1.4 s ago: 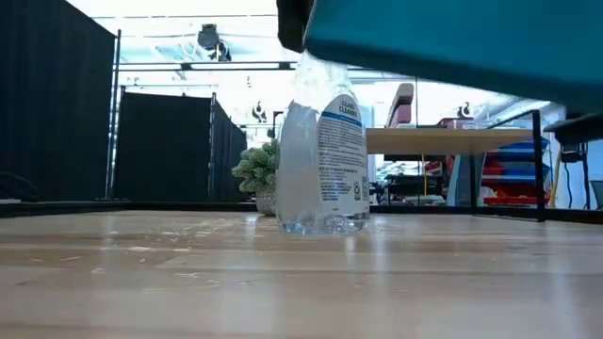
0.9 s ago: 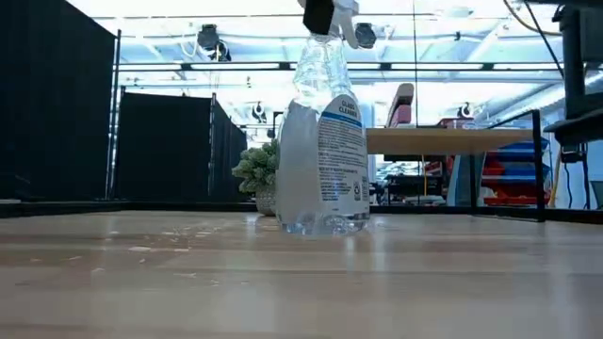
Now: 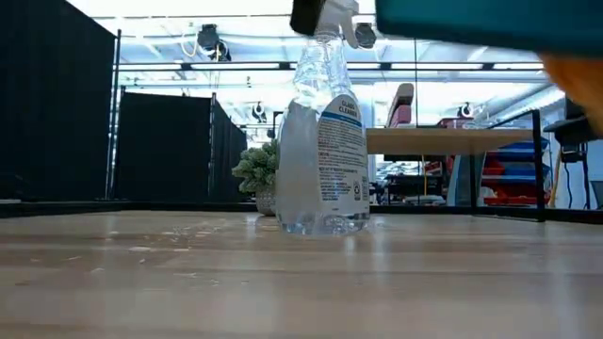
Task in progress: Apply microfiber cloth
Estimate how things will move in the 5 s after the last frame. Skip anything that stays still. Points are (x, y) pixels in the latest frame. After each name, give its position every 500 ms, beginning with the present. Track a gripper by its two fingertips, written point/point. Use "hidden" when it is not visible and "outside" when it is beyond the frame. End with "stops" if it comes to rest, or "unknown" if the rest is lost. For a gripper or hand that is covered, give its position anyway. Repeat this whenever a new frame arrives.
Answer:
teal tray: (499, 8) (457, 30) (439, 57) (437, 61) (473, 77) (537, 108) (541, 171) (532, 189) (522, 207) (514, 225) (514, 225)
orange microfiber cloth: (586, 83) hidden (584, 217) (581, 227) (580, 229) (580, 231) (580, 231) (582, 234) (584, 236) stops

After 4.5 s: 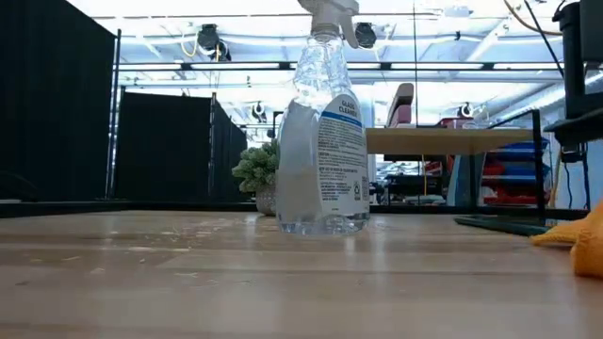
left gripper: outside outside outside (218, 110)/(212, 113) (176, 86)/(172, 90) (145, 68)/(141, 73) (137, 69)/(133, 74) stops
right gripper: outside outside outside (471, 85)/(475, 89) (488, 96)/(491, 101) (491, 89)/(494, 94) (494, 54)/(497, 59) stops

